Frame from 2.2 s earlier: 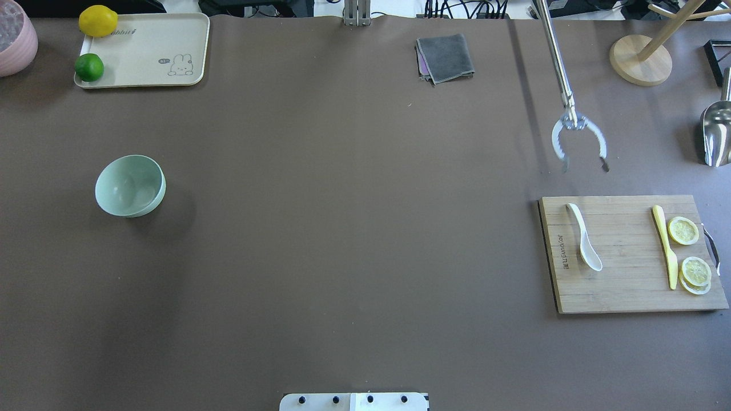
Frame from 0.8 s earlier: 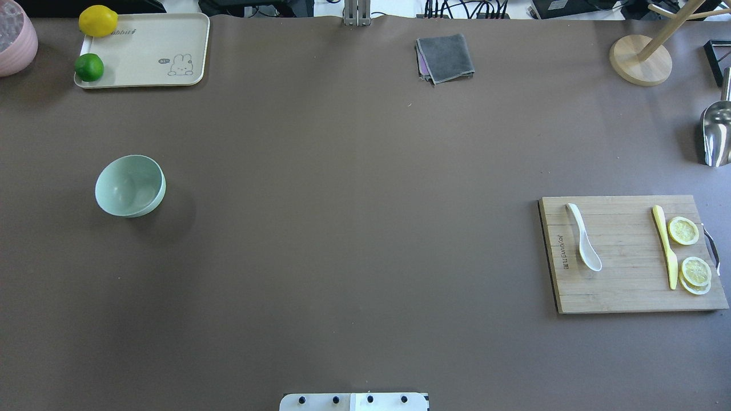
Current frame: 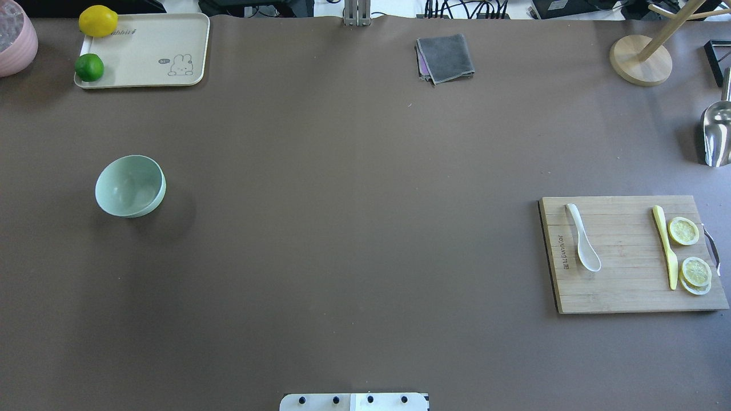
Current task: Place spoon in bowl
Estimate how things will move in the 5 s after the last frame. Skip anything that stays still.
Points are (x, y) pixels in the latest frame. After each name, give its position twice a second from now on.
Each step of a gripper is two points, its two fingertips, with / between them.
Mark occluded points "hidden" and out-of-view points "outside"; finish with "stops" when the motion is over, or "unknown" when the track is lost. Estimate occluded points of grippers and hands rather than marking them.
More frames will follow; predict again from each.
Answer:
mint green bowl: (130, 186) (130, 186) (130, 186) (130, 186) (152, 174) (204, 161) (283, 172) (328, 190) (333, 195) stops
robot's left gripper: outside (7, 141)/(41, 151) (74, 166)/(107, 173) (101, 182)/(126, 188) (129, 175)/(130, 176) (201, 157)/(203, 157) (284, 182)/(286, 182) (305, 193)/(306, 193) (255, 170)/(284, 171) (78, 127)/(119, 138) (8, 122)/(49, 137)
robot's right gripper: outside (686, 165)/(730, 165) (668, 170)/(711, 170) (669, 173)/(712, 173) (670, 174)/(713, 174) (671, 174)/(714, 174) (670, 174)/(713, 173) (669, 174)/(712, 174) (661, 177)/(703, 177) (622, 195)/(665, 197) (572, 234)/(615, 234)

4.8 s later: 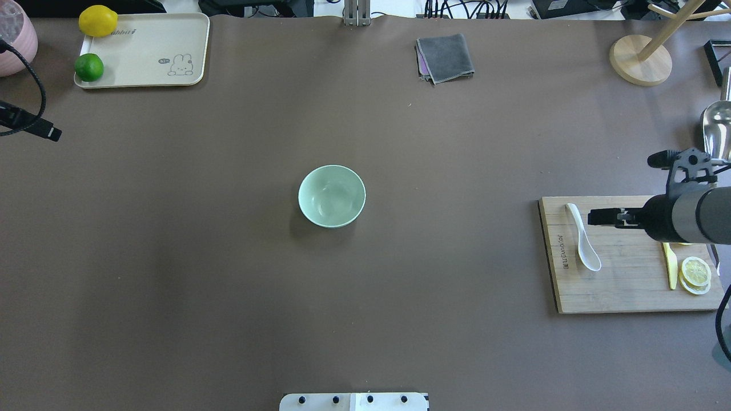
white ceramic spoon: (585, 240) (585, 240) (585, 240) (585, 240) (587, 240) (588, 240) (585, 239) (549, 227) (437, 217) hidden hidden
robot's left gripper: (21, 122)/(61, 136) (7, 122)/(48, 137) (8, 122)/(49, 138) (10, 122)/(50, 138) (10, 122)/(50, 137) (10, 122)/(50, 138) (9, 122)/(50, 138) stops
robot's right gripper: (592, 218)/(636, 220) (555, 237)/(595, 234) (564, 224)/(600, 218) (561, 219)/(591, 215) (568, 220)/(587, 217) (577, 221)/(587, 219) (575, 219)/(582, 218) (538, 205)/(545, 205) (442, 197)/(449, 201) (373, 178)/(379, 184) (358, 174)/(364, 179)

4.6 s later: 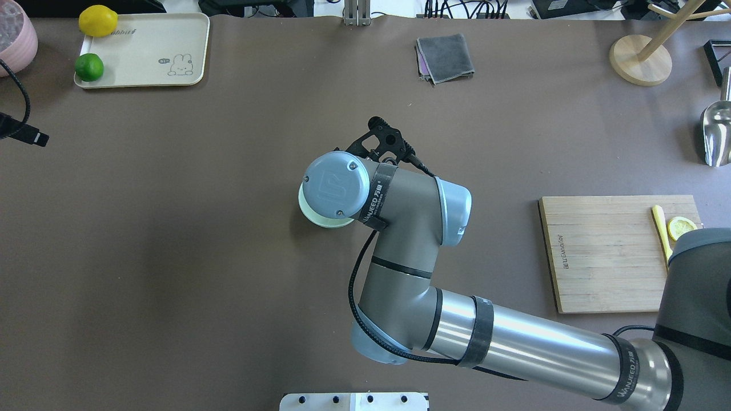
robot's left gripper: (5, 126)/(46, 142) (6, 127)/(46, 142) (6, 127)/(46, 143) outside/(38, 141) outside outside outside outside outside stops
robot's right gripper: (364, 175)/(370, 181) (358, 173)/(366, 179) (376, 154)/(416, 174) (497, 152)/(547, 155) (686, 161)/outside outside outside outside outside outside outside

